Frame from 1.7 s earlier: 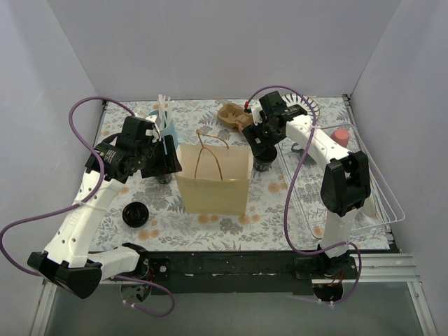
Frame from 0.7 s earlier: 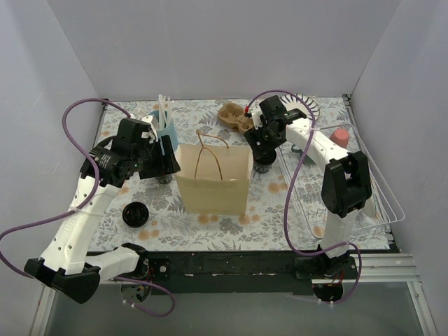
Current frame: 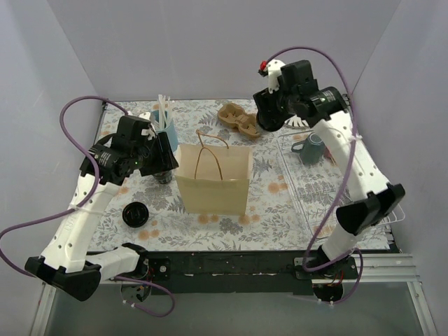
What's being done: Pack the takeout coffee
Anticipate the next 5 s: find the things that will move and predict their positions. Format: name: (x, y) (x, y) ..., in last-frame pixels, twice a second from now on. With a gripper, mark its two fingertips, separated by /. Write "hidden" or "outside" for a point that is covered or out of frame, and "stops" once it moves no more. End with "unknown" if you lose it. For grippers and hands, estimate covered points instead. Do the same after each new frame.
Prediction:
tan paper bag: (214, 178) (214, 178) (214, 178) (215, 177) (213, 175) (210, 185) (209, 187) (209, 187) (209, 185) (210, 183) (211, 181)
dark lidded coffee cup: (269, 121) (246, 147) (231, 160) (227, 161) hidden hidden hidden hidden hidden hidden hidden
robot's left gripper: (162, 168)/(177, 164) (173, 160)/(180, 158) (175, 163)/(184, 160) (178, 162)/(181, 161) (188, 150)/(190, 151) (169, 170)/(184, 170) (162, 184)/(176, 184) (167, 189)/(175, 189) (175, 189)/(177, 189) (178, 192)/(179, 192) (178, 192)/(180, 192)
robot's right gripper: (261, 120)/(279, 110) (256, 153)/(270, 134) (232, 163)/(243, 143) (230, 171)/(238, 148) (227, 181)/(231, 157) (226, 199)/(228, 175) (227, 198)/(229, 174) (225, 198)/(228, 174) (224, 197)/(224, 174) (220, 193)/(219, 172) (223, 184)/(223, 162)

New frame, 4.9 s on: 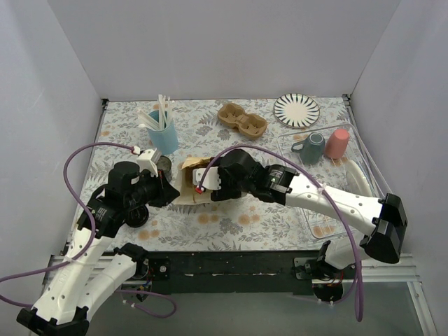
robot's right gripper: (223, 185)/(223, 163) (226, 183)/(225, 162) (221, 183)/(218, 163) (220, 181)/(216, 161) (216, 180)/(212, 161) (224, 175)/(220, 157) (225, 176)/(221, 157) (225, 179)/(221, 161) (224, 178)/(219, 160) (222, 176)/(219, 158) (221, 174)/(218, 155)

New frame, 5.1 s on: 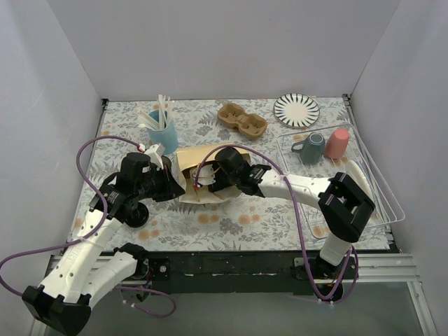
tan paper bag: (213, 174) (213, 173) (214, 173) (216, 173) (217, 174) (218, 172) (219, 169) (221, 165) (221, 157) (219, 152) (218, 149)
robot's left gripper: (183, 191)/(185, 191) (184, 189)/(185, 188) (185, 181)/(186, 181) (186, 180)/(187, 180) (186, 179)/(188, 179) (186, 177)/(188, 177) (187, 177)/(188, 177) (187, 174)/(189, 174) (186, 166)/(193, 164) (184, 156)/(193, 154) (175, 138)/(186, 135)
robot's right gripper: (221, 173)/(219, 155) (222, 174)/(219, 152) (227, 176)/(224, 153) (229, 180)/(226, 156) (230, 180)/(228, 156) (231, 180)/(229, 156) (231, 174)/(230, 153) (230, 167)/(231, 149) (230, 159)/(233, 140) (228, 147)/(232, 129) (228, 140)/(234, 123)

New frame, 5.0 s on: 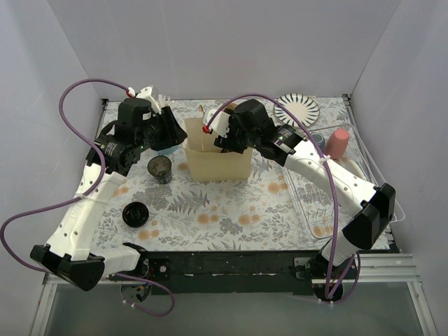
white wrapped straw: hidden hidden hidden hidden (154, 129) (154, 129) (154, 122) (153, 109) (164, 90) (179, 106) (171, 104)
robot's left gripper: (174, 137)/(185, 134) (166, 130)/(180, 125) (156, 126)/(172, 120) (134, 127)/(144, 118) (135, 128)/(142, 120) (139, 128)/(143, 124) (142, 126)/(143, 125) (137, 105)/(138, 103) (140, 73)/(141, 73) (150, 102)/(151, 101) (139, 90)/(141, 90)
robot's right gripper: (228, 140)/(234, 123) (230, 132)/(238, 116) (233, 120)/(244, 104) (253, 143)/(269, 124) (255, 147)/(271, 127) (257, 145)/(274, 126) (258, 145)/(275, 126) (261, 155)/(280, 134) (271, 154)/(295, 133) stops

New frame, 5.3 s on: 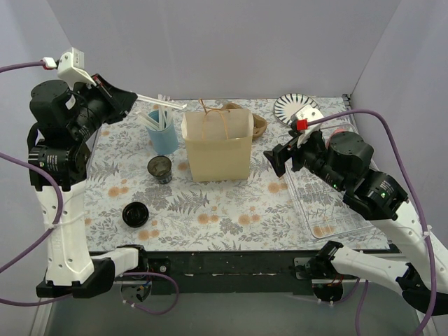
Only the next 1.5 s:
white wrapped straw: (160, 102) (182, 116) hidden hidden
robot's left gripper: (134, 94)/(136, 93) (155, 107)/(156, 106) (181, 120)/(190, 112) (161, 115)/(182, 108)
robot's right gripper: (265, 150)/(288, 131) (268, 151)/(291, 132) (268, 153)/(293, 134) (262, 157)/(287, 142)

